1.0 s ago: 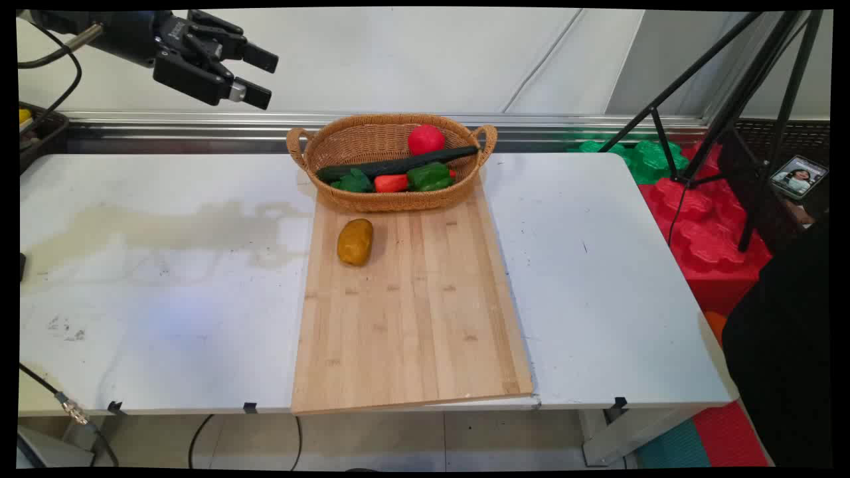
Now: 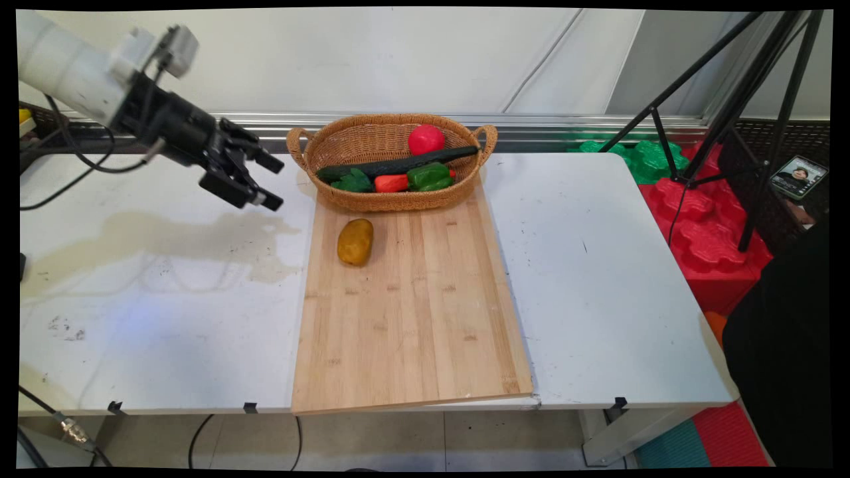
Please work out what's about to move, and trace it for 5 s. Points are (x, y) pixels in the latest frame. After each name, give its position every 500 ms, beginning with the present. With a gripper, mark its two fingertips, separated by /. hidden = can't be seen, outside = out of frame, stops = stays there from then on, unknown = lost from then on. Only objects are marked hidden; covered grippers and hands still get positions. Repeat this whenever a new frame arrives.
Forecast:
yellow-brown potato: (355, 242) (355, 242) (355, 242) (355, 242) (355, 242) (355, 242) (357, 243) (360, 241) (355, 227) (345, 210) (329, 174)
black robot gripper: (280, 204)/(282, 167) (300, 229)/(297, 193) (329, 239)/(320, 207) (351, 242)/(336, 212) (367, 246)/(350, 218) (374, 252)/(357, 224) (377, 252)/(362, 228) (380, 250)/(365, 227) (375, 238)/(361, 214) (363, 221)/(353, 196) (344, 187)/(335, 160)

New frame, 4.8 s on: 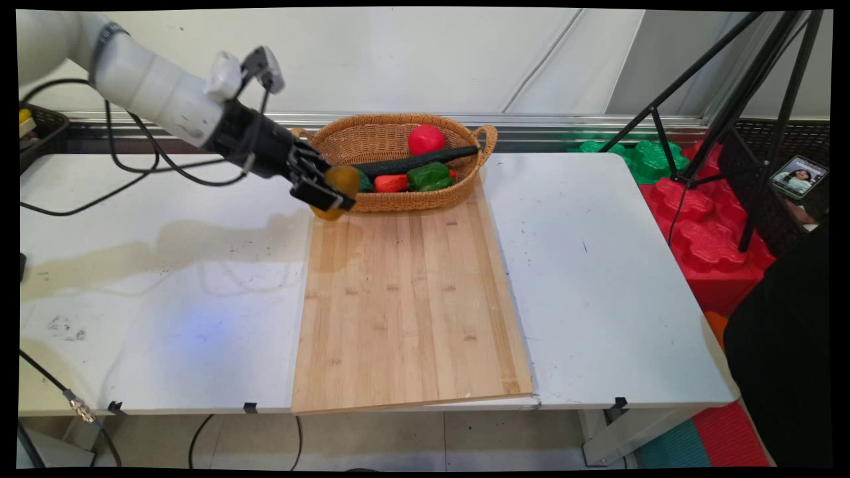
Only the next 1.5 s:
yellow-brown potato: (336, 193) (317, 146) (325, 136) (334, 128)
black robot gripper: (352, 206)/(343, 179) (333, 158)/(324, 132) (341, 148)/(331, 122) (350, 141)/(340, 114)

